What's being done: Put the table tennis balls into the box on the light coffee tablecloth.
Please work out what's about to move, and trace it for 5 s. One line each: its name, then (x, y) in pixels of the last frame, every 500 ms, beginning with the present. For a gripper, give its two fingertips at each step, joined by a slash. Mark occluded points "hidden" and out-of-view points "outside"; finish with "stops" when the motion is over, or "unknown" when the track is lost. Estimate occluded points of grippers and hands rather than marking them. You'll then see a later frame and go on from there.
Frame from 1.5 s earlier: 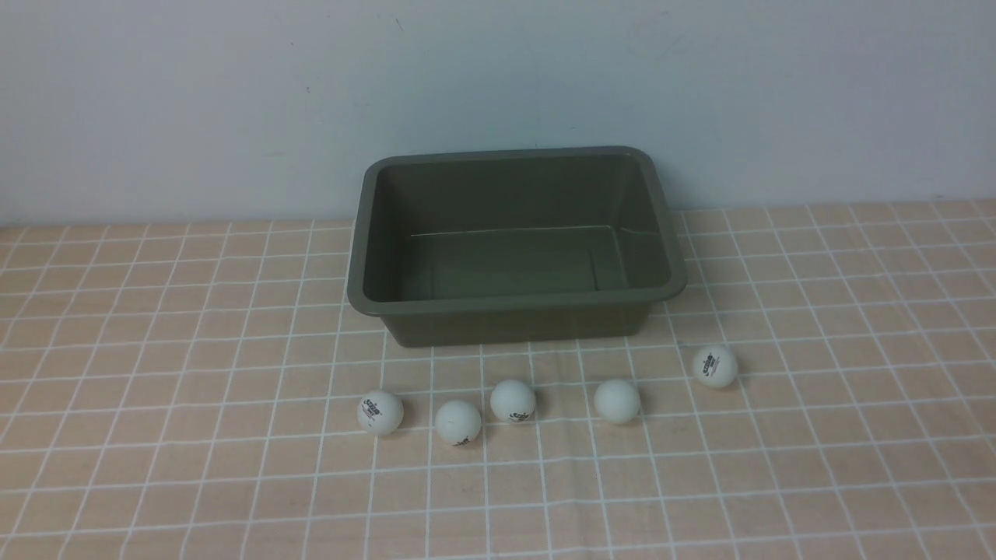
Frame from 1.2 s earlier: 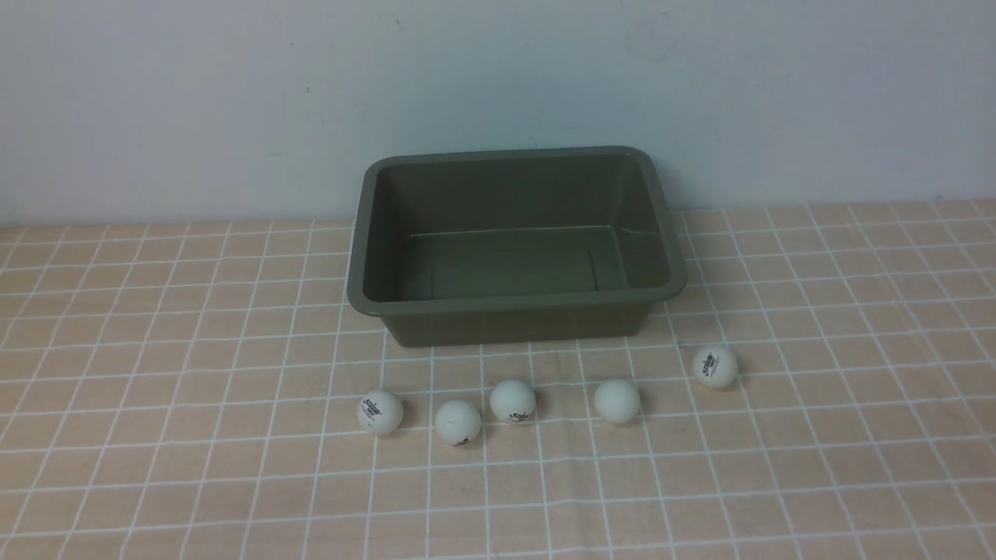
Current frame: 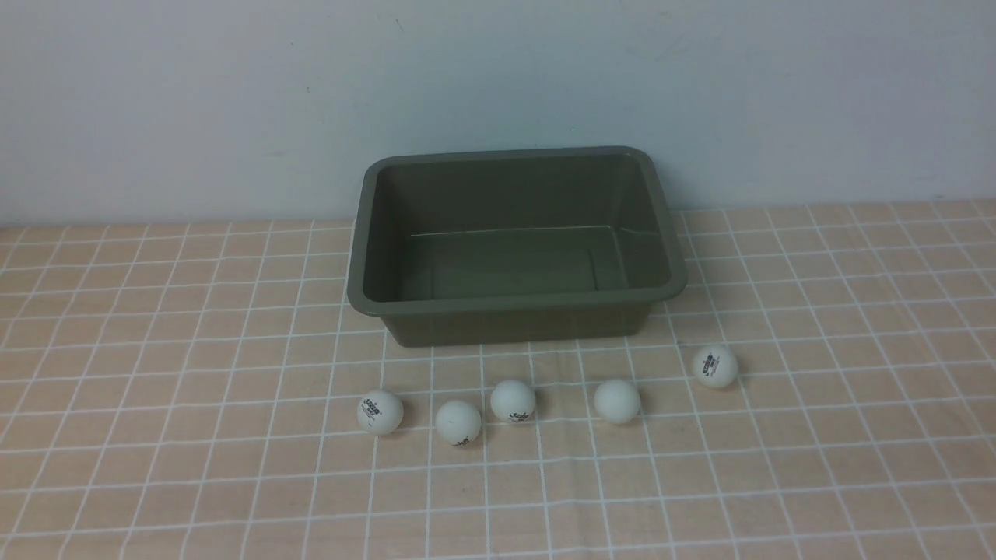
robot's left gripper: outside outside outside outside/(16, 440) (39, 395)/(72, 401) (103, 421)/(144, 448) outside/(47, 396) outside outside (41, 438)/(79, 443) (202, 428)/(229, 443)
robot's right gripper: outside outside outside outside outside outside outside outside outside outside (938, 430)/(939, 429)

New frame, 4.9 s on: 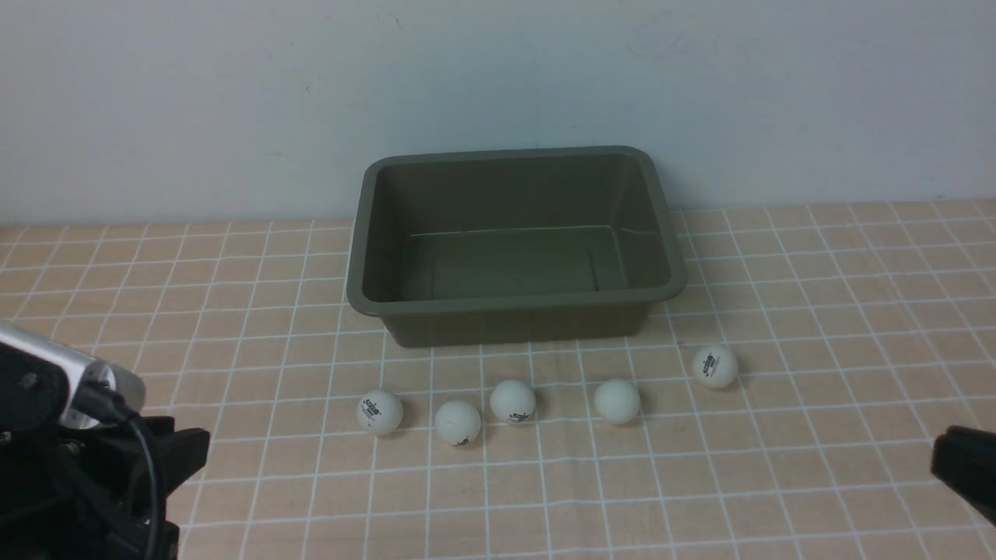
white table tennis ball: (714, 367) (714, 367) (714, 367) (714, 367) (714, 367) (714, 367) (714, 367) (714, 367) hidden (697, 253) (634, 267)
robot's left gripper: (174, 435)/(203, 448) (239, 410)/(264, 423) (237, 405)/(266, 428) (213, 373)/(246, 393) (188, 364)/(241, 394) (196, 329)/(251, 350) stops
robot's right gripper: (948, 448)/(950, 447) (919, 363)/(922, 360) (826, 406)/(868, 364) (811, 348)/(856, 313) (794, 365)/(835, 331) (741, 349)/(783, 326) (706, 329)/(743, 309) (698, 370)/(733, 352) (715, 373)/(742, 357) (686, 224)/(714, 209) (616, 225)/(640, 214)

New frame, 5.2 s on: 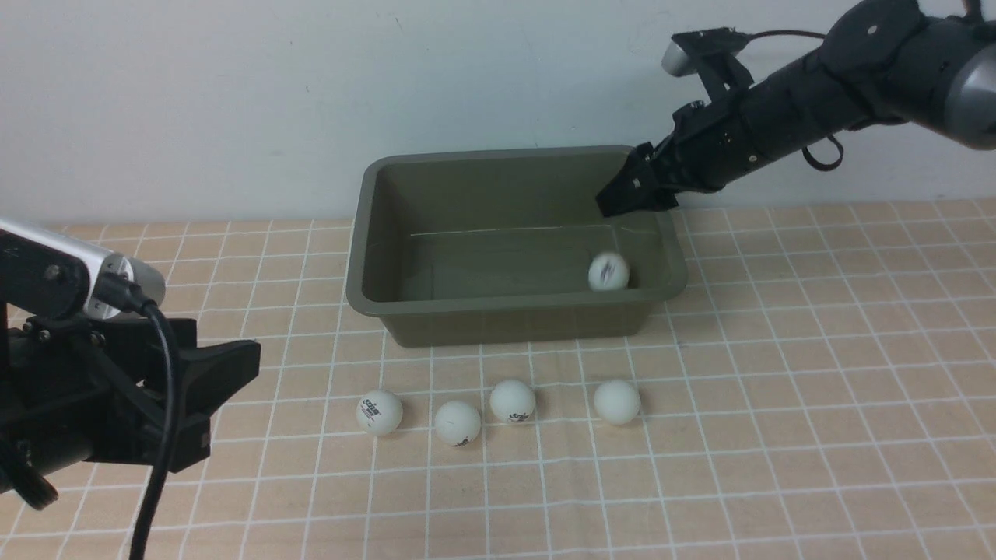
white table tennis ball: (608, 272) (604, 255) (599, 238) (605, 249) (605, 258) stops
robot's right gripper: (603, 202)/(635, 190) (706, 102)/(747, 72) (756, 31)/(802, 15) (741, 246)/(780, 238) (616, 360)/(647, 342) (608, 376)/(642, 356) (600, 388)/(642, 365) (596, 403)/(634, 383) (599, 395)/(629, 377) (572, 229)/(605, 207) (545, 217)/(575, 196)

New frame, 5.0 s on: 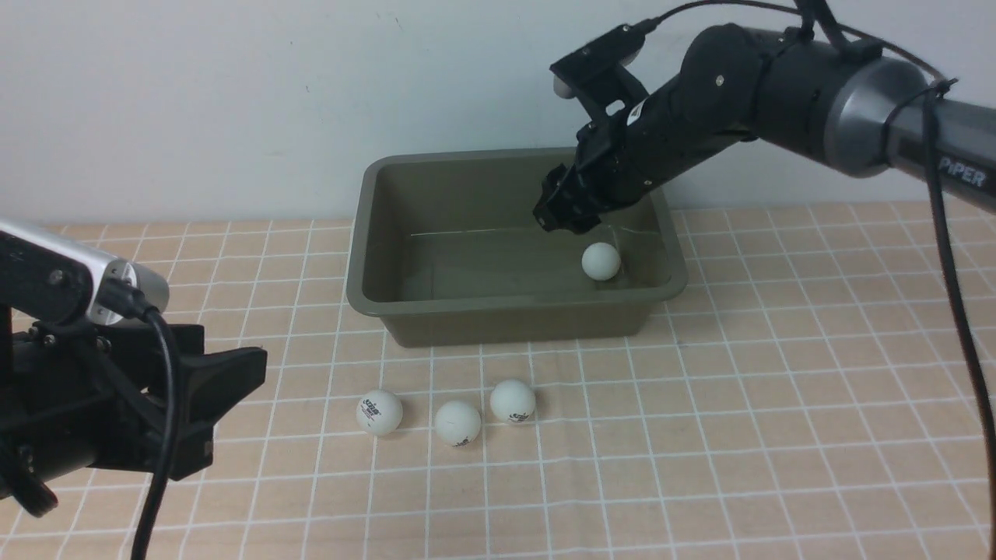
white table tennis ball: hidden (563, 278) (558, 270) (552, 261) (548, 254) (549, 256) stops
robot's left gripper: (208, 339)/(261, 363) (213, 345)/(266, 369) (213, 345)/(266, 369) (214, 344)/(266, 370) (252, 349)/(299, 367) (244, 357)/(287, 371) (359, 377)/(394, 400) (375, 358)/(409, 378) (365, 390)/(399, 408) (358, 376)/(393, 396) (347, 347)/(391, 372)
robot's right gripper: (545, 217)/(575, 196) (587, 136)/(633, 93) outside (985, 22)/outside (954, 294)/outside (946, 273)/outside (940, 243)/outside (933, 183)/outside (934, 192)/outside stops

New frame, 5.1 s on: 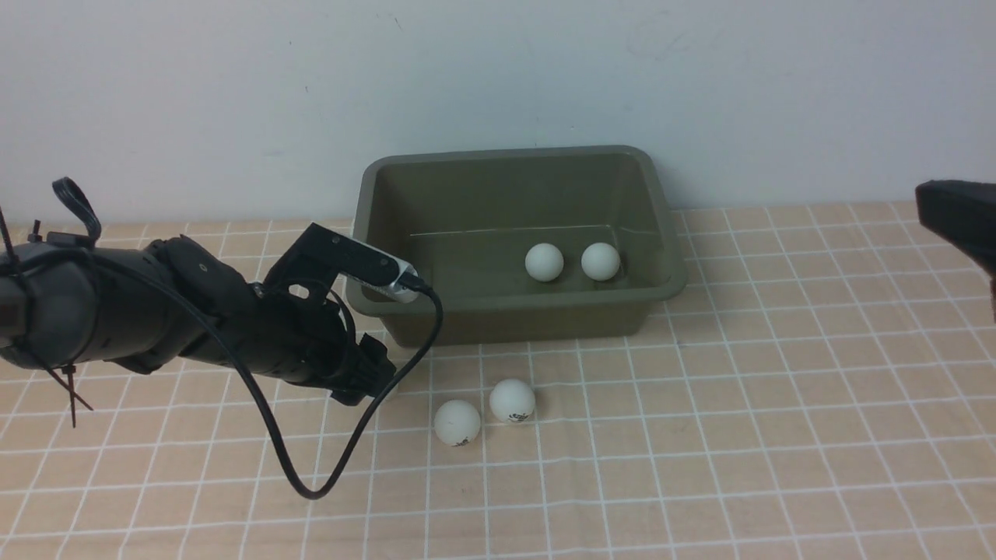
white table tennis ball: hidden hidden (426, 322) (447, 289) (477, 264) (500, 259) (518, 245) (529, 238) stops
robot's left gripper: (346, 349)/(390, 374) (356, 367)/(397, 388) (391, 374)/(420, 392) (434, 209)/(464, 226) (455, 192)/(494, 210) (474, 147)/(494, 167) (540, 139)/(543, 151) (479, 225)/(482, 235) (427, 377)/(432, 384) (426, 400)/(438, 406) (427, 409)/(460, 428)
robot's right gripper: (934, 198)/outside (934, 197)/outside (934, 191)/outside (934, 190)/outside (934, 191)/outside (934, 194)/outside (935, 208)/outside (939, 234)/outside stops

